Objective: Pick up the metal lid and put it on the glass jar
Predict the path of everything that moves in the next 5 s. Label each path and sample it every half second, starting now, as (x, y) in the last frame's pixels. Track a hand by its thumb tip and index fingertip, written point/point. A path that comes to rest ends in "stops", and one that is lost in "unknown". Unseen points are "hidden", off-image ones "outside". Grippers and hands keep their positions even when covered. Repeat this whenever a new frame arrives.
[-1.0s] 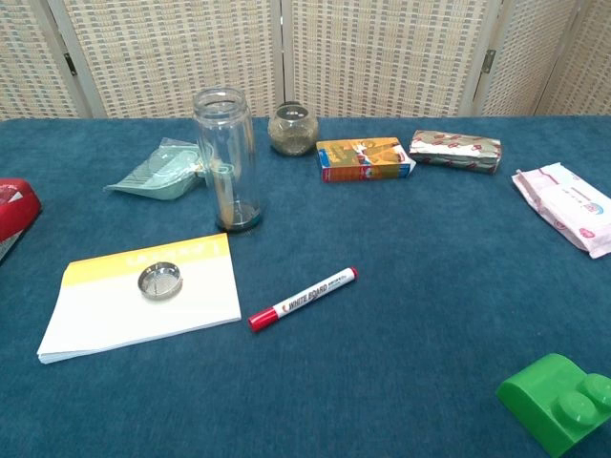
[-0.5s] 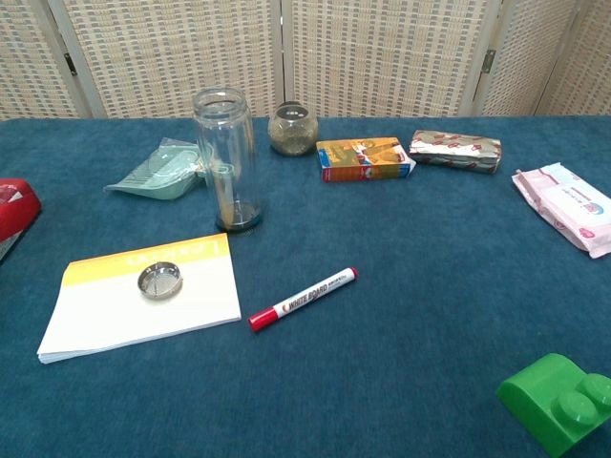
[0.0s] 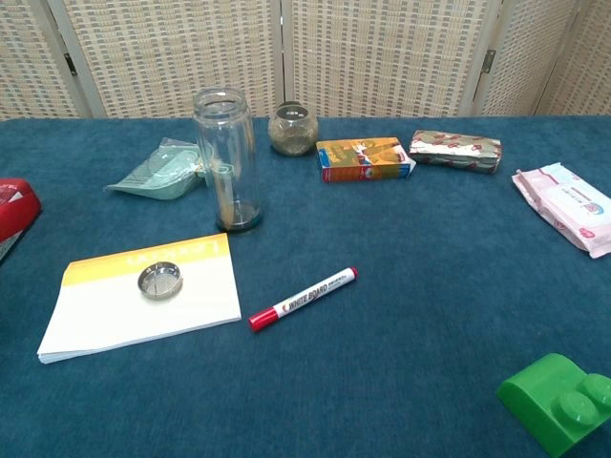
round metal lid: (159, 281) (159, 281) (159, 281) (159, 281) (157, 281) (142, 282) (131, 281) stops
five-fingered robot hand: outside (11, 226)/(63, 185) (96, 271)/(158, 232) (136, 305)/(191, 272) (127, 317)/(178, 287) (90, 317)/(140, 289) (73, 304)/(123, 280) (92, 275)/(127, 254) (120, 272)/(136, 250) (127, 278)/(133, 263) (130, 274)/(127, 269)

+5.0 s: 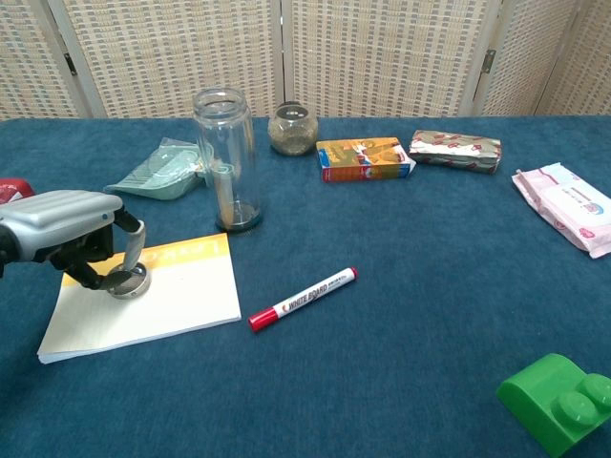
round metal lid: (127, 281) (126, 279) (126, 248) (126, 131) (170, 73) (205, 81) (214, 91) (216, 95) (219, 102) stops
five-fingered robot hand: (130, 274)/(127, 269) (129, 273)/(126, 268) (128, 236)/(124, 231) (128, 113)/(122, 108) (175, 53)/(169, 48) (210, 64)/(206, 58) (219, 75)/(216, 70) (219, 80)/(220, 74) (216, 77)/(224, 75) (175, 60)/(190, 58) (122, 48)/(139, 40)

